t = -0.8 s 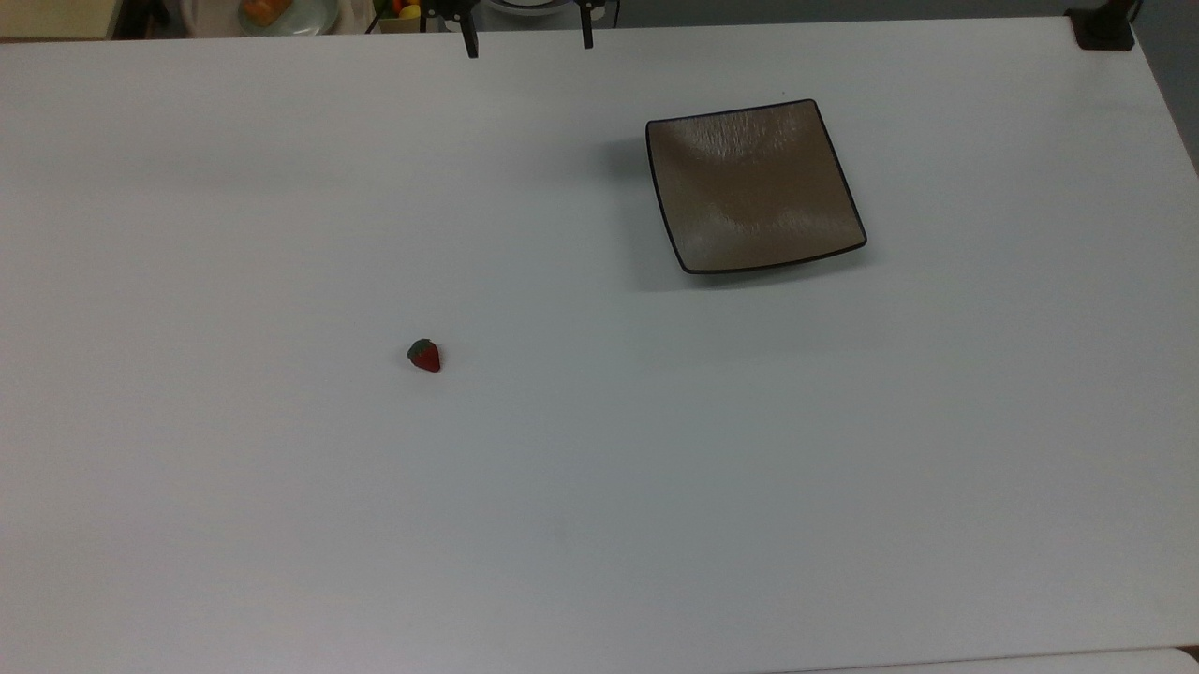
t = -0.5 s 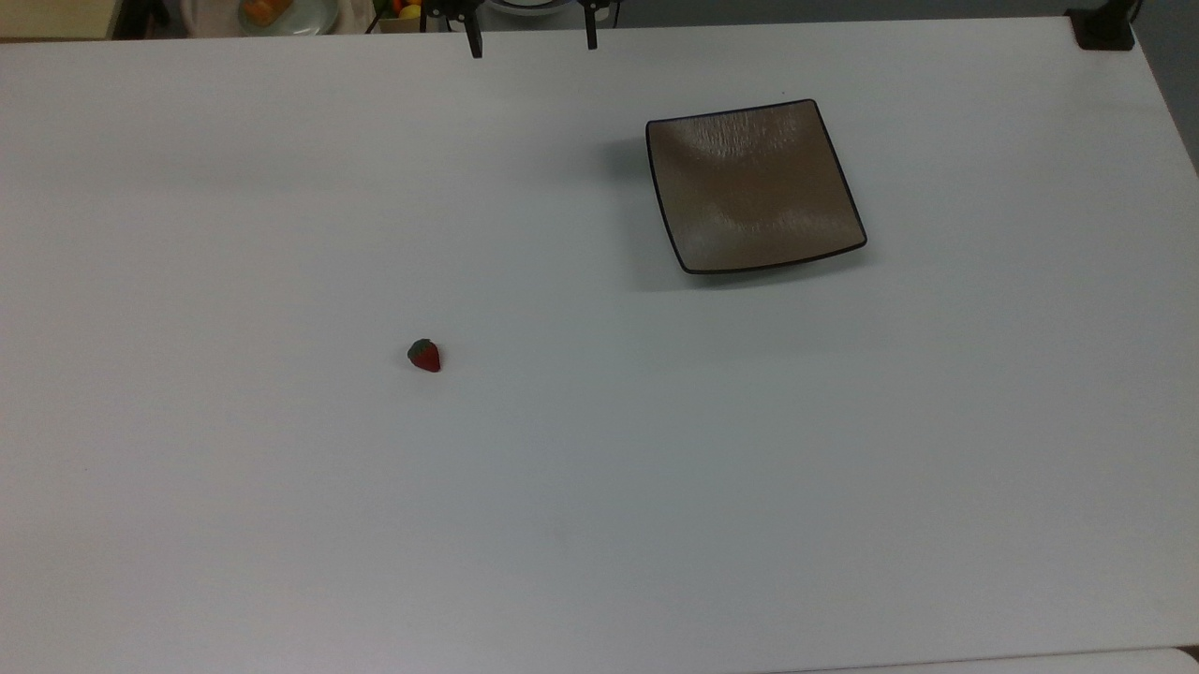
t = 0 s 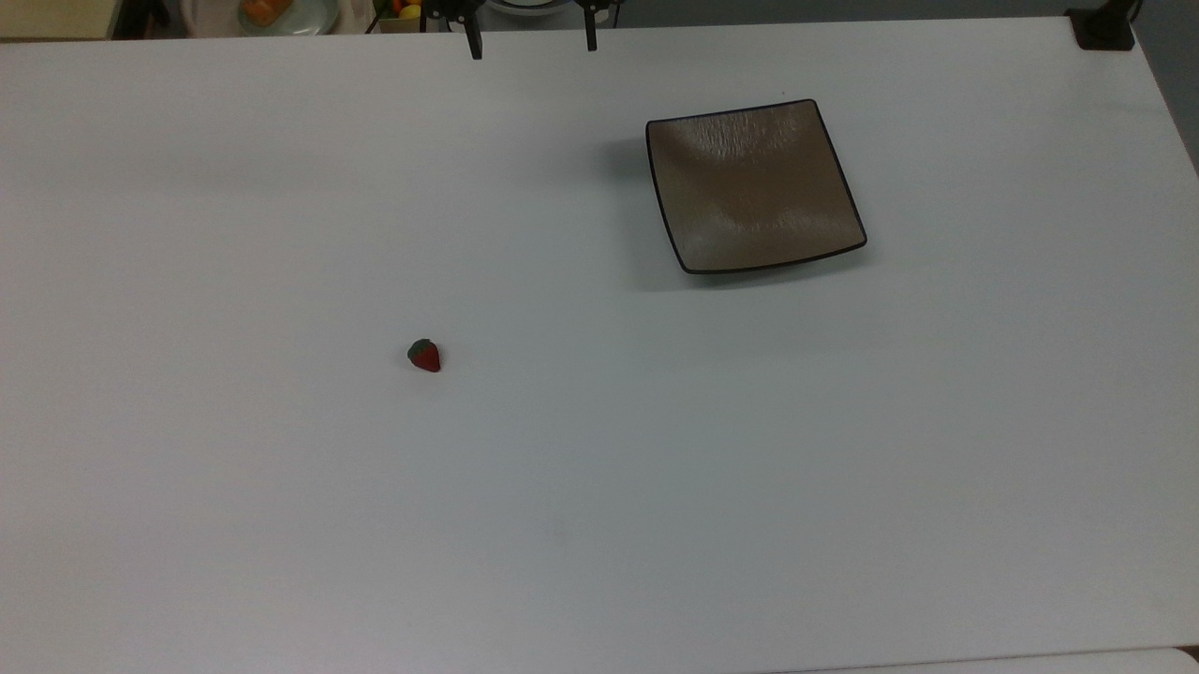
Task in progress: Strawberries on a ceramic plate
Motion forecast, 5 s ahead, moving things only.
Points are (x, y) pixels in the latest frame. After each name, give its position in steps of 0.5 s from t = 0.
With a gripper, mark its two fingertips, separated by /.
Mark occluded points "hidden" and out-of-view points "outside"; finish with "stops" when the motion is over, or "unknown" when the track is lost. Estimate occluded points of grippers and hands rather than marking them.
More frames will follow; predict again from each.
gripper: (481, 52)/(585, 44) (479, 78)/(582, 71) (443, 140)/(546, 130) (406, 182)/(505, 167) (404, 233)/(499, 217) (398, 266)/(490, 249) (382, 299)/(471, 285) (374, 321)/(460, 307) (376, 348)/(460, 335) (389, 363)/(445, 353) (403, 363)/(432, 358)

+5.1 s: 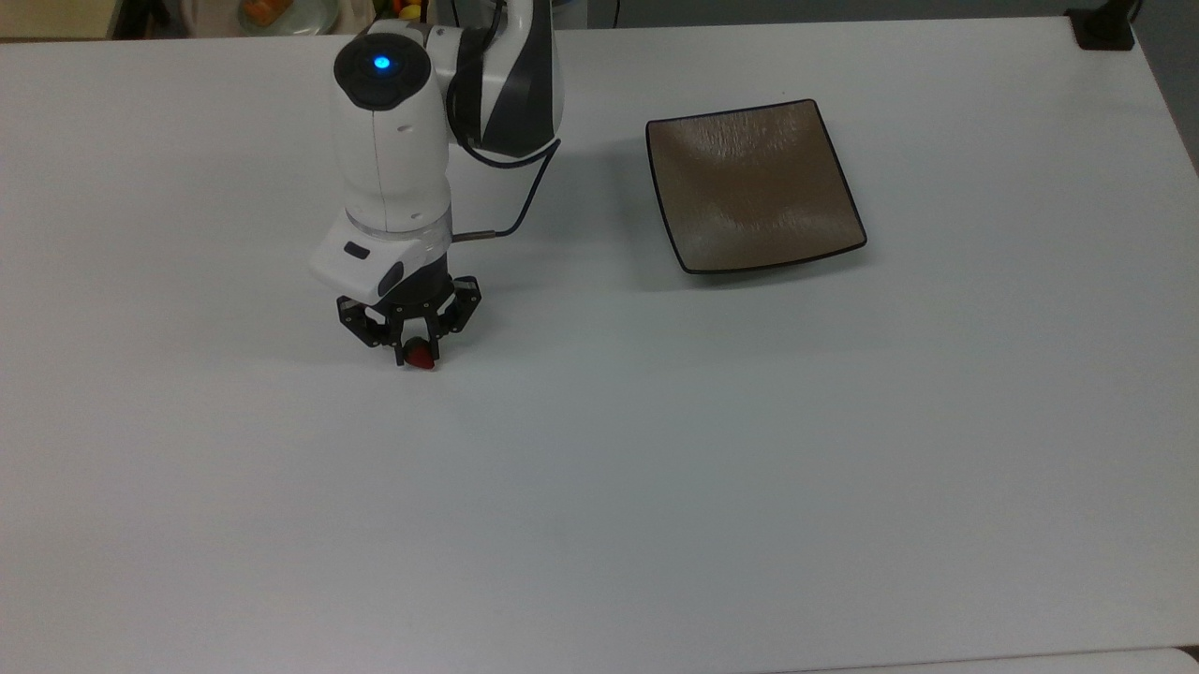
red strawberry: (420, 354) (443, 259) (525, 156) (613, 88) (684, 119) (722, 166) (745, 185) (749, 178) stops
gripper: (402, 359)/(431, 354) (425, 263)/(455, 256) (500, 157)/(530, 146) (600, 93)/(627, 79) (670, 122)/(696, 110) (706, 175)/(732, 165) (698, 186)/(754, 164) (689, 180)/(763, 152) (605, 108)/(698, 90) (507, 49)/(608, 40) (474, 55)/(578, 49)

